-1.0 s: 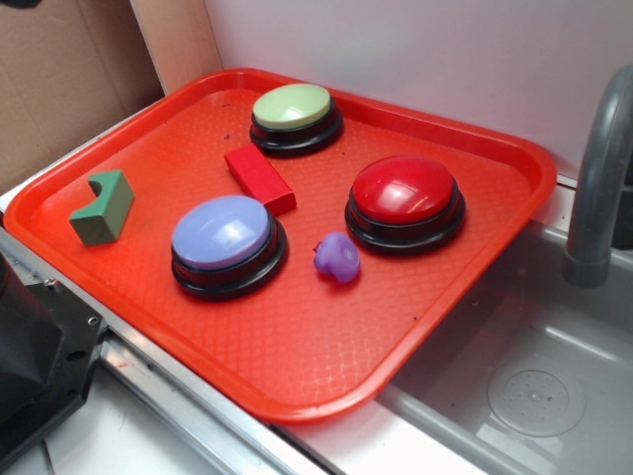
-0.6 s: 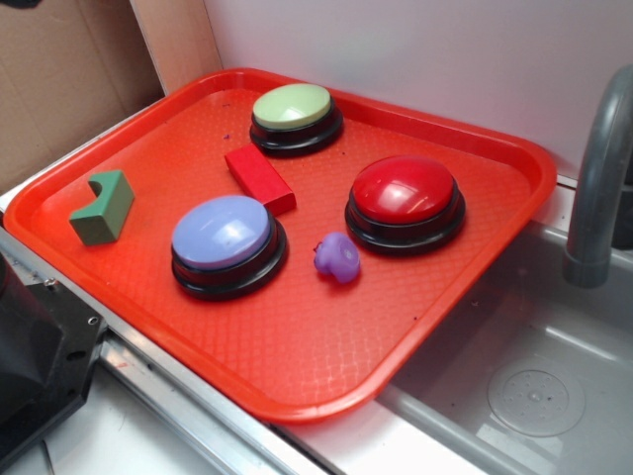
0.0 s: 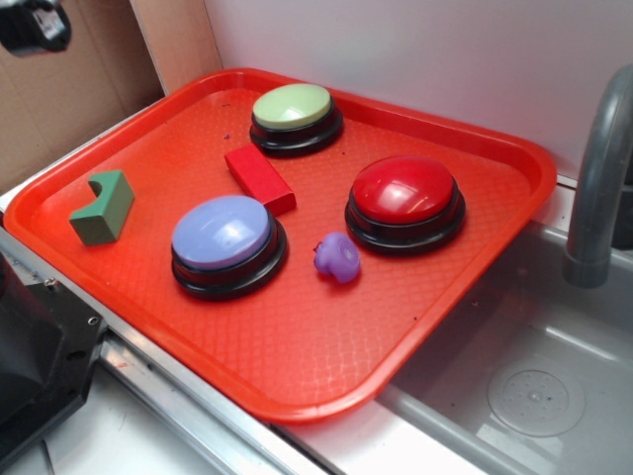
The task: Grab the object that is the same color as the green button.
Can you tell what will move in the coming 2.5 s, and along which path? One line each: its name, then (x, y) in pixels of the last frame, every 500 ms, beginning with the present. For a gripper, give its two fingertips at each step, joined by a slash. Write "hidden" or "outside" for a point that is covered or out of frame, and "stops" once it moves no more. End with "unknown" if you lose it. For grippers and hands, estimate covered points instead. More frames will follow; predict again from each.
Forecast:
green arch block: (103, 208) (103, 208) (103, 208) (103, 208) (101, 209) (84, 135)
robot's right gripper: outside/(50, 56) (11, 126)/(92, 113) (63, 193)/(135, 178) (89, 216)/(144, 205) (104, 213)/(135, 207) (94, 140)/(127, 136)

